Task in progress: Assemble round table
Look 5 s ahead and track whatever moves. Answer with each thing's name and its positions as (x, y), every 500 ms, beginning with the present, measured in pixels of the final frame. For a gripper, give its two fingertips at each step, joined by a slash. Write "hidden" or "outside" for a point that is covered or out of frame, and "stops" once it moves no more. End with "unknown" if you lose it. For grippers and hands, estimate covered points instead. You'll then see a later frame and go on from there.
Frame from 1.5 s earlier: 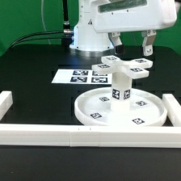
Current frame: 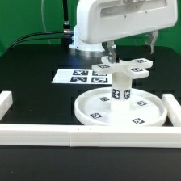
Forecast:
gripper: (118, 62)/(144, 55) (123, 65)/(136, 56) (124, 66)/(128, 56) (122, 69)/(126, 59) (120, 73)/(125, 62) (119, 76)/(124, 65) (119, 74)/(123, 66) (114, 73)/(127, 66) (111, 72)/(130, 68) (111, 71)/(132, 69) (113, 70)/(133, 71)

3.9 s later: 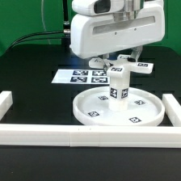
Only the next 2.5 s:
gripper: (112, 72)/(130, 67) (111, 71)/(132, 68) (112, 70)/(133, 70) (115, 69)/(131, 72) (114, 64)/(135, 68) (117, 49)/(140, 52)

